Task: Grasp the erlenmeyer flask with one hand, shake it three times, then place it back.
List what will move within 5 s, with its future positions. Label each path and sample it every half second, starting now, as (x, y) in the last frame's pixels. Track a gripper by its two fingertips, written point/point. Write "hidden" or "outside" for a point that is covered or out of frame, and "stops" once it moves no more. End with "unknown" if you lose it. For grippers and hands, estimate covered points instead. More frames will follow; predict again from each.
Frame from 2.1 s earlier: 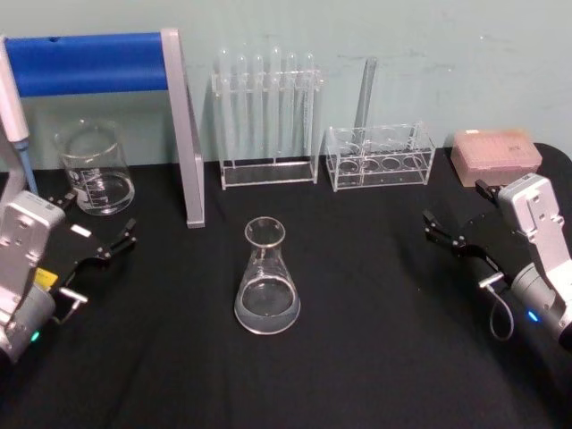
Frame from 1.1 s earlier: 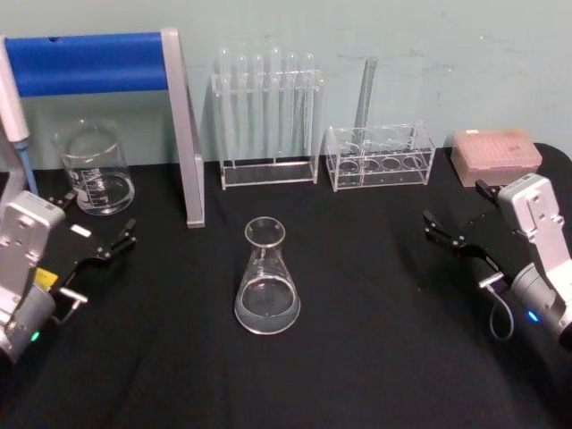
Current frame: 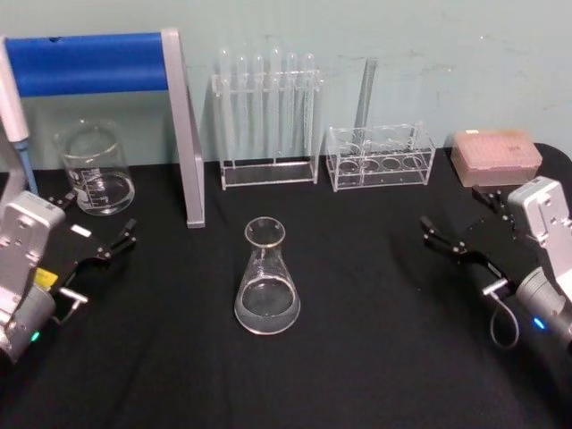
glass erlenmeyer flask: (267, 280) (267, 280) (267, 280) (267, 280) (267, 280) (267, 280) (267, 280) (268, 279) (269, 277) (270, 277) (278, 264)
robot's right gripper: (426, 221)/(475, 191) (395, 244)/(441, 213) (342, 279)/(383, 242) (297, 288)/(338, 248) (267, 279)/(308, 239) (246, 267)/(287, 228) (239, 257)/(281, 220) (240, 256)/(279, 221) (249, 248)/(270, 228) (250, 247)/(269, 229) (259, 232)/(278, 215)

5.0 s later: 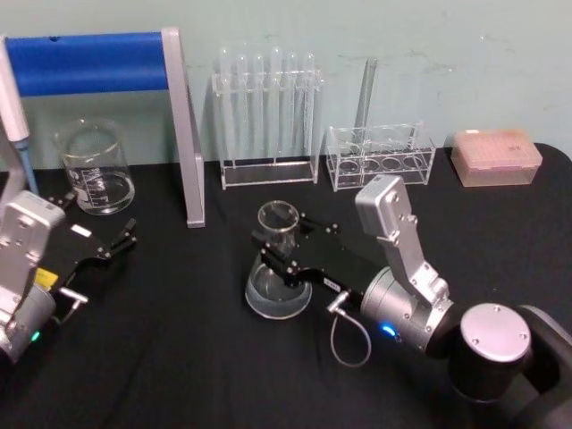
glass erlenmeyer flask: (278, 264) (291, 231) (300, 222) (290, 231) (247, 262) (231, 276) (266, 253) (324, 217) (382, 181) (340, 197) (284, 228)
robot's right gripper: (259, 232)/(278, 215) (274, 194)/(295, 177) (283, 188)/(304, 171) (273, 196)/(294, 180) (225, 229)/(245, 209) (199, 254)/(218, 231) (247, 209)/(267, 191) (328, 161)/(351, 148) (370, 145)/(394, 134) (327, 163)/(350, 150) (267, 192)/(288, 175)

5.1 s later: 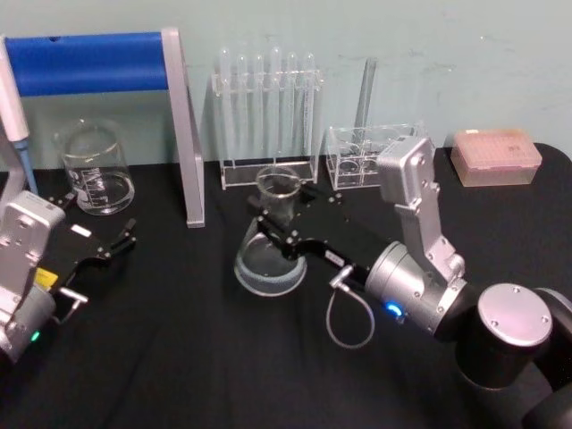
glass erlenmeyer flask: (273, 235) (288, 226) (303, 217) (323, 204) (361, 185) (364, 188) (318, 214) (273, 239) (266, 245) (268, 247) (335, 206)
robot's right gripper: (254, 200)/(276, 183) (221, 228)/(241, 208) (247, 206)/(269, 188) (309, 168)/(332, 154) (353, 148)/(376, 136) (352, 151)/(376, 139) (291, 178)/(314, 163) (250, 204)/(272, 187) (225, 232)/(246, 211) (247, 214)/(268, 195) (323, 168)/(346, 154)

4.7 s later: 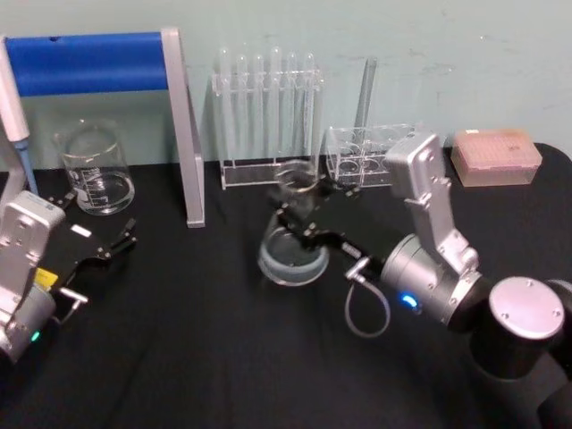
glass erlenmeyer flask: (294, 227) (362, 191) (388, 182) (345, 199) (298, 224) (273, 239) (272, 244) (275, 248) (278, 251) (277, 260) (275, 267)
robot's right gripper: (276, 193)/(297, 176) (348, 156)/(371, 144) (375, 148)/(398, 137) (330, 163)/(353, 150) (279, 190)/(300, 174) (250, 207)/(272, 189) (249, 210)/(270, 192) (257, 208)/(278, 190) (258, 218)/(279, 201) (258, 228)/(278, 211) (256, 236)/(276, 219)

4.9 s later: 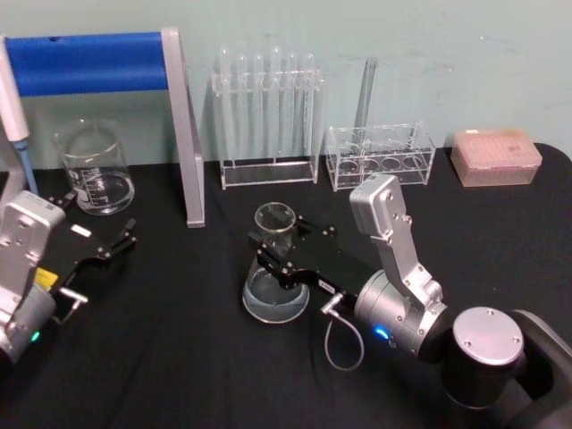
glass erlenmeyer flask: (275, 266) (275, 272) (275, 278) stops
robot's right gripper: (256, 234)/(276, 218) (255, 241)/(275, 224) (256, 246)/(275, 230) (256, 247)/(275, 231) (251, 252)/(280, 228) (245, 258)/(288, 223) (250, 262)/(293, 226) (286, 288)/(327, 248) (329, 279)/(372, 242) (369, 220)/(419, 194) (393, 191)/(445, 167)

